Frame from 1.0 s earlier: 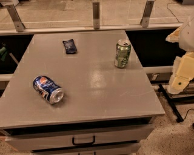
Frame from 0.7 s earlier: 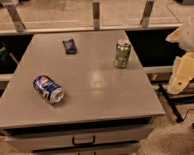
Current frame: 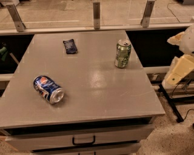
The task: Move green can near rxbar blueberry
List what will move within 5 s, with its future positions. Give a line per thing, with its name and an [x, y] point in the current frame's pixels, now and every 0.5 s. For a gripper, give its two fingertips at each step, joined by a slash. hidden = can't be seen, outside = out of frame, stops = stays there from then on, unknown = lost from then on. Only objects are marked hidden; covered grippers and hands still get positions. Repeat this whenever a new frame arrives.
green soda can: [123, 54] [123, 54] [123, 54] [122, 54] [122, 54] [123, 52] [122, 49] [120, 41] [113, 40] [101, 39] [93, 40]
robot gripper with yellow fingers: [165, 86]/[168, 41] [151, 74]/[159, 37] [137, 67]/[145, 38] [125, 64]/[133, 40] [116, 58]/[122, 45] [117, 55]/[122, 44] [115, 52]/[119, 41] [114, 44]/[118, 32] [107, 43]/[111, 31] [95, 42]/[99, 32] [87, 42]/[91, 32]

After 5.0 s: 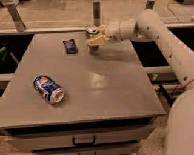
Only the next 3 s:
green soda can: [93, 40] [88, 40] [83, 40] [80, 40] stops
robot gripper with yellow fingers: [87, 42]/[91, 32] [82, 42]/[86, 32] [78, 42]/[82, 32] [76, 44]/[82, 31] [80, 50]/[91, 25] [103, 44]/[117, 14] [133, 35]/[153, 0]

